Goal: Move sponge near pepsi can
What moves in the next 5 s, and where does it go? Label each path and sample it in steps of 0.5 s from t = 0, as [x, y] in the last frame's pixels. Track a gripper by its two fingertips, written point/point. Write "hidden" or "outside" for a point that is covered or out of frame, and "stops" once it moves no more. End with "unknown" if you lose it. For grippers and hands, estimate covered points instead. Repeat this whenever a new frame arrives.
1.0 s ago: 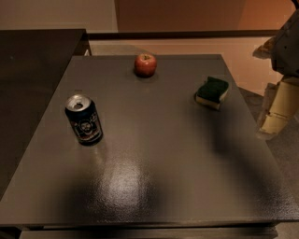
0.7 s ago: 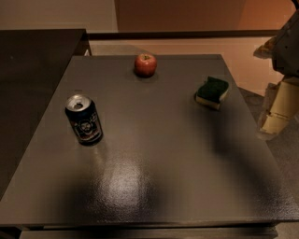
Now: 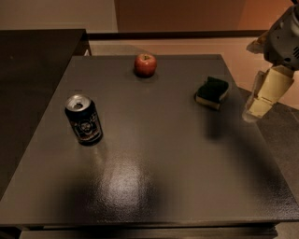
green and yellow sponge: [212, 93] [212, 93] [212, 93] [212, 93] [212, 93] [212, 93] [212, 93] [211, 92] [209, 88] [202, 78] [191, 72]
robot gripper: [249, 119]/[247, 48] [239, 112]/[246, 48] [229, 104]/[245, 48] [222, 99]/[242, 50] [221, 100]/[236, 58] [217, 105]/[231, 65] [213, 111]/[226, 71] [210, 108]/[219, 80] [208, 103]/[214, 81] [201, 93]/[206, 72] [192, 86]/[195, 65]

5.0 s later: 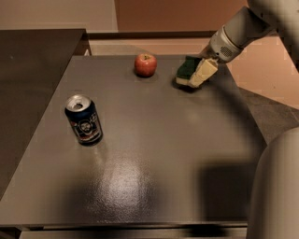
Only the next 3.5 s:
green and yellow sponge: [191, 72] [181, 70] [175, 70] [170, 78] [164, 85] [161, 91] [164, 93] [166, 95]
robot gripper: [192, 86]/[195, 65] [182, 84]/[185, 64] [177, 84]/[178, 64] [172, 91]/[173, 70] [167, 99]/[168, 77] [165, 104]/[165, 80] [168, 104]/[167, 76] [171, 104]/[170, 72]

